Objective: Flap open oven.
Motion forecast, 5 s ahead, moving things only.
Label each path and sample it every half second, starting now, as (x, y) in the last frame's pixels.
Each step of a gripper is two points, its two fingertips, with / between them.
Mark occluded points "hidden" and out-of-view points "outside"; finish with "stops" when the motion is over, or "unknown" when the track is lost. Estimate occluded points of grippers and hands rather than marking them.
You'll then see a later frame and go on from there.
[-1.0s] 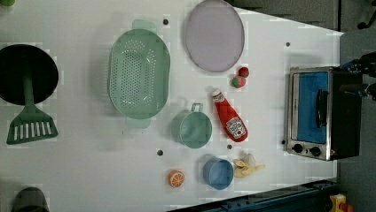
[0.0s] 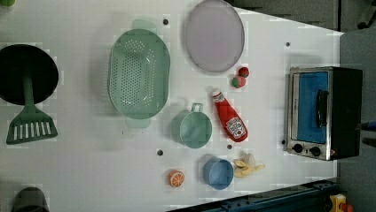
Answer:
blue oven door with black handle: (313, 108) (313, 108) (313, 108) (313, 108) (313, 108) (313, 108) (313, 108) (310, 108) (305, 107) (292, 107) (280, 107)
robot gripper: (356, 125)/(356, 128) (353, 126)/(353, 130) (350, 124)/(350, 128) (346, 117)/(346, 120) (339, 113)/(339, 116) (328, 112)/(328, 115) (323, 111)/(323, 114) (315, 110)/(315, 113) (303, 107)/(303, 110) (285, 106)/(285, 109) (268, 105)/(268, 108)

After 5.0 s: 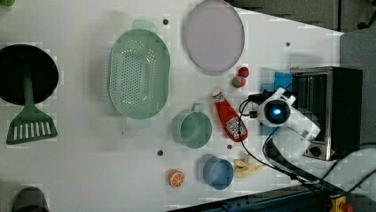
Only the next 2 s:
robot gripper: (268, 105)/(268, 109) (267, 99)/(267, 103) (270, 93)/(270, 96) (307, 103)/(307, 107) (326, 108)/(326, 112)

